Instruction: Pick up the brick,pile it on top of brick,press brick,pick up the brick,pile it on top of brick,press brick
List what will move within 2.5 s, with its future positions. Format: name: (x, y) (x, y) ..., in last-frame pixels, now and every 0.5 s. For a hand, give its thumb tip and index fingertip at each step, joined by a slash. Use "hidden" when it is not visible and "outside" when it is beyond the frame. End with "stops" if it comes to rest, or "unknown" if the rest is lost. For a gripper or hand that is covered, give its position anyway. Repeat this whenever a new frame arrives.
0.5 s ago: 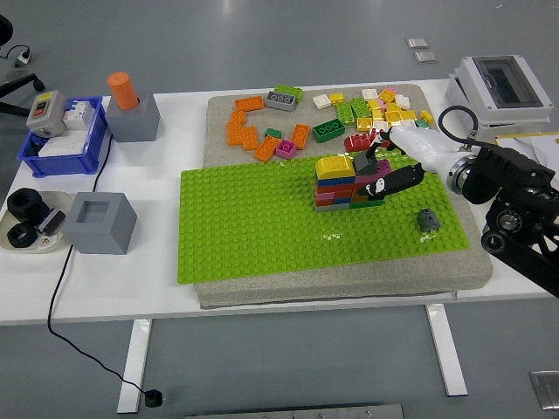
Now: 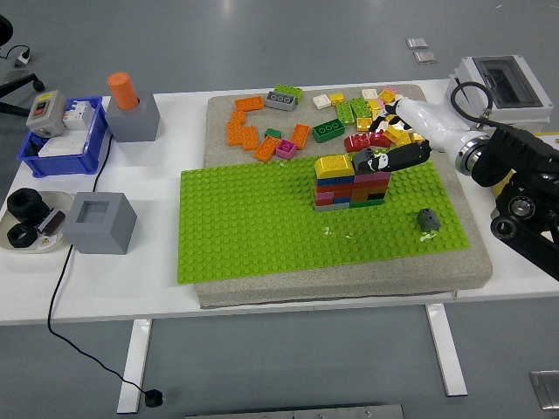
white and black robot hand: (360, 165)/(370, 131) (425, 146)/(439, 110) (461, 184)/(464, 156) (474, 151)/(484, 131) (487, 150)/(493, 124) (491, 158)/(493, 136)

